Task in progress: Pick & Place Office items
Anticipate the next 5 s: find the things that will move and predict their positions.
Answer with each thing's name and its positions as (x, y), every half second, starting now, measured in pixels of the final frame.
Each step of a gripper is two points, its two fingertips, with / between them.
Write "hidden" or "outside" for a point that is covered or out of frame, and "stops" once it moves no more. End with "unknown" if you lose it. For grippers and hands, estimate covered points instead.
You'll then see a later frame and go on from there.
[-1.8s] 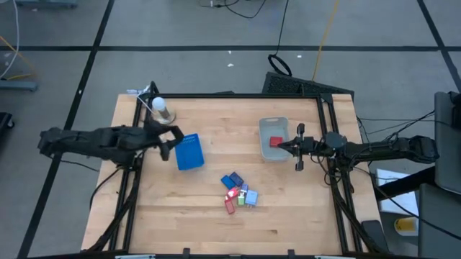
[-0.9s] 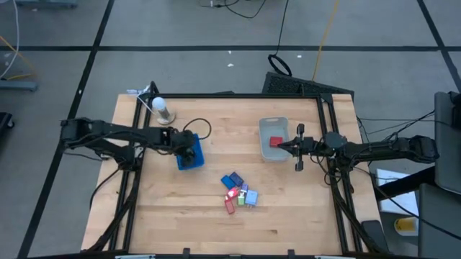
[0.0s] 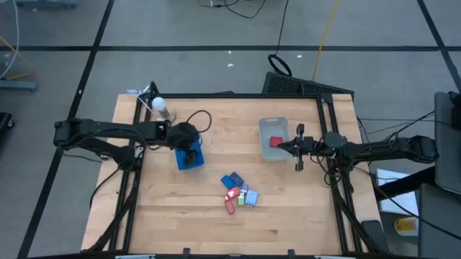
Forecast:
robot's left gripper: (197, 141)/(201, 153) (210, 147)/(210, 151) (209, 142)/(209, 142) (202, 147)/(202, 147) (198, 151)/(198, 151) (198, 150)/(198, 150) (198, 144)/(198, 144) (196, 135)/(197, 136) stops
robot's right gripper: (278, 144)/(278, 144) (278, 144)/(278, 144) (278, 144)/(278, 144) (278, 142)/(278, 142) (276, 142)/(276, 142) (273, 144)/(273, 144) (270, 149)/(270, 149) (263, 161)/(263, 159) (264, 179)/(264, 174) (260, 190)/(261, 178) (248, 197)/(251, 181)

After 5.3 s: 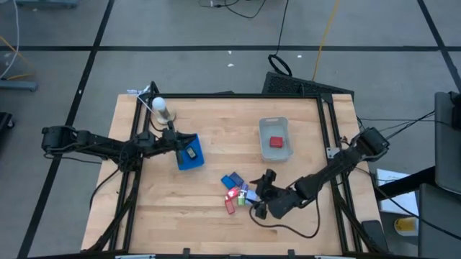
light blue box: (251, 198) (251, 198) (251, 197) (251, 197) (250, 196) (249, 196) (248, 196) (268, 175) (282, 158) (282, 153) (278, 145)
robot's right gripper: (245, 198)/(249, 183) (249, 206)/(252, 191) (249, 206)/(252, 191) (249, 206)/(253, 191) (250, 205)/(254, 191) (249, 205)/(251, 193) (248, 204)/(249, 190) (273, 179)/(272, 166) (286, 162)/(287, 150) (284, 161)/(286, 149) (275, 158)/(279, 147)

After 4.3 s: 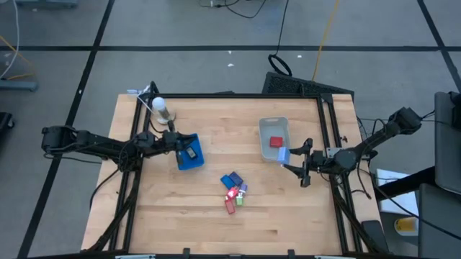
light blue box: (283, 155) (279, 148) (275, 141) (272, 135) hidden hidden hidden (277, 139) stops
robot's right gripper: (284, 164)/(286, 152) (280, 161)/(282, 150) (271, 147)/(278, 136) (272, 139)/(279, 130) (275, 138)/(283, 131) (275, 141)/(282, 133) (270, 141)/(279, 130) (263, 138)/(265, 129) (277, 139)/(277, 138) (283, 143)/(283, 143) (281, 147)/(281, 147)

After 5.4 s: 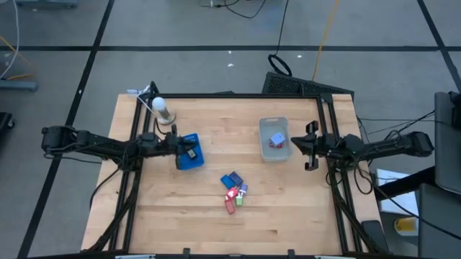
bright blue box: (228, 182) (228, 182) (228, 182) (228, 182) (228, 182) (228, 182) (228, 182) (229, 184) (224, 184) (216, 185) (217, 187)
robot's left gripper: (199, 143)/(199, 145) (198, 152)/(198, 153) (199, 150)/(199, 151) (208, 158)/(208, 160) (217, 172)/(217, 174) (225, 176)/(225, 178) (230, 172)/(225, 182) (229, 175)/(224, 185) (219, 175)/(215, 185) (216, 174)/(212, 185) (221, 181)/(215, 191)
robot's right gripper: (291, 140)/(291, 140) (284, 147)/(284, 147) (284, 149)/(284, 149) (284, 149)/(284, 149) (283, 149)/(283, 149) stops

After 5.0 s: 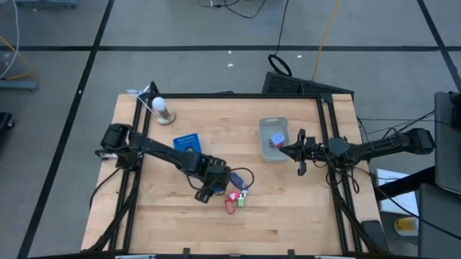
bright blue box: (217, 187) (218, 187) (218, 188) (203, 174) (188, 160) (182, 155) (181, 145) (182, 141) hidden hidden (192, 152)
robot's left gripper: (221, 181)/(215, 191) (221, 182)/(216, 192) (219, 183)/(215, 189) (214, 177)/(210, 185) (195, 155)/(193, 163) (187, 152)/(186, 160) (187, 146)/(187, 153) (186, 128)/(188, 133) (193, 145)/(196, 151) (193, 150)/(195, 155) (193, 148)/(198, 159)

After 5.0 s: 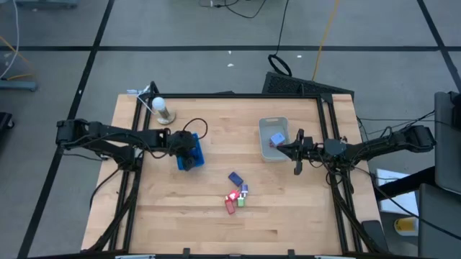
robot's left gripper: (193, 148)/(198, 159) (202, 133)/(204, 148) (203, 142)/(203, 143) (191, 144)/(191, 144) (190, 147)/(190, 147) (190, 147)/(190, 147) (189, 139)/(189, 140) stops
robot's right gripper: (278, 149)/(278, 148) (278, 148)/(278, 148) (278, 148)/(278, 148) (278, 147)/(278, 147) (278, 146)/(278, 146) (275, 149)/(275, 149) (272, 147)/(272, 147) (266, 150)/(266, 150) (254, 158)/(255, 156) (253, 172)/(254, 160) (246, 187)/(246, 174)

